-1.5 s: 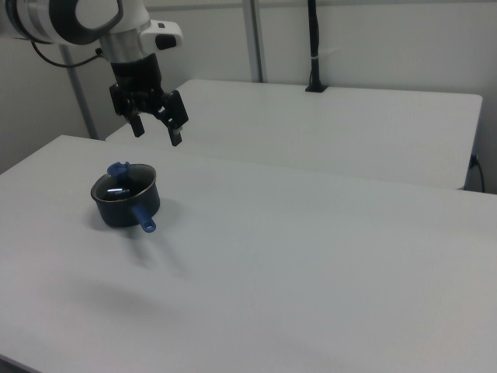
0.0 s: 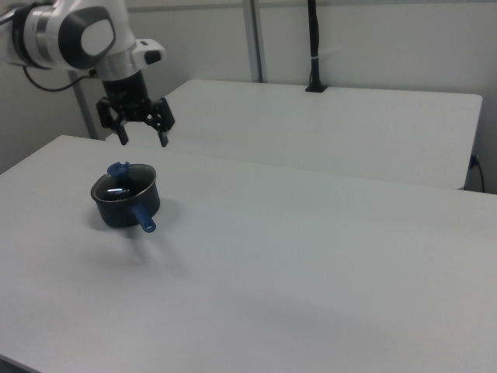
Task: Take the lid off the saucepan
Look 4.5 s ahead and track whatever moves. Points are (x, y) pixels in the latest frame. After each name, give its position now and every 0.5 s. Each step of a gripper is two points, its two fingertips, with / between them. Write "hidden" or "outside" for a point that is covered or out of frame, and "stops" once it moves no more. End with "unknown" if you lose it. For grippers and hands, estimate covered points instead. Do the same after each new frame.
glass lid with blue knob: (123, 181) (123, 181) (123, 181) (123, 176) (122, 166) (124, 163) (161, 226) (194, 282) (201, 287) (204, 287)
gripper: (164, 145)/(128, 143) (131, 162)/(103, 160) (135, 165)/(111, 158) (131, 172)/(109, 167) (129, 172)/(114, 168) (136, 147)/(119, 146) (185, 192)/(160, 197) (212, 270)/(187, 273) (214, 272)/(188, 271) (220, 244)/(188, 241)

